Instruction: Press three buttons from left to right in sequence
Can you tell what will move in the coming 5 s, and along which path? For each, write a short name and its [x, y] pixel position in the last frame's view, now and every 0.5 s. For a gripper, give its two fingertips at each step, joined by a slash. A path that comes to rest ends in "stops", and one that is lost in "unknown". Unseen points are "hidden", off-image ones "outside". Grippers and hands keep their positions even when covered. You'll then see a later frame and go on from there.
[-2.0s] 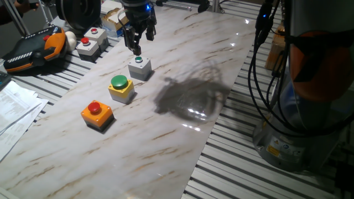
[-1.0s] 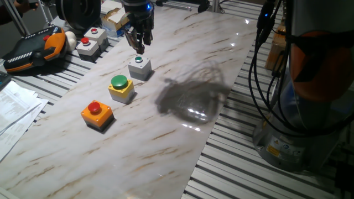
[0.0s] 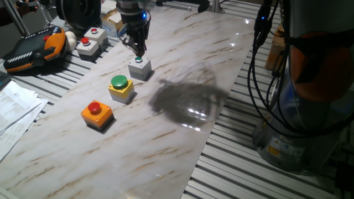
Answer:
gripper: [140, 54]/[140, 54] [136, 56]/[136, 56] [132, 56]/[132, 56] [135, 56]/[135, 55] [135, 58]/[135, 58] [135, 58]/[135, 58] [134, 56]/[134, 56] [133, 56]/[133, 56] [133, 56]/[134, 54] [130, 59]/[137, 52] [130, 62]/[137, 53]

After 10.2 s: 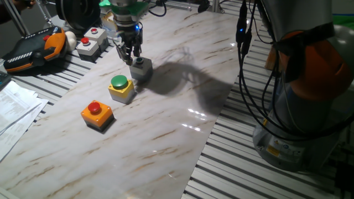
gripper: [129, 63]/[136, 56] [128, 63]/[131, 59] [125, 61]/[125, 61] [121, 67]/[121, 67] [118, 74]/[118, 74] [117, 76]/[117, 76] [117, 78]/[117, 78] [116, 80]/[116, 80] [118, 74]/[118, 74] [118, 71]/[118, 71] [118, 70]/[118, 70]

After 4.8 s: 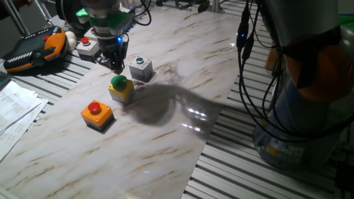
gripper: [118, 71]/[118, 71] [118, 71]/[118, 71] [112, 73]/[112, 73] [102, 81]/[102, 81] [95, 95]/[95, 95] [93, 98]/[93, 98] [93, 100]/[93, 100] stops

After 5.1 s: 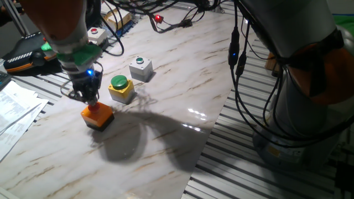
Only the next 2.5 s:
gripper: [92, 99]/[92, 99] [98, 88]/[98, 88] [108, 70]/[108, 70] [118, 62]/[118, 62] stops

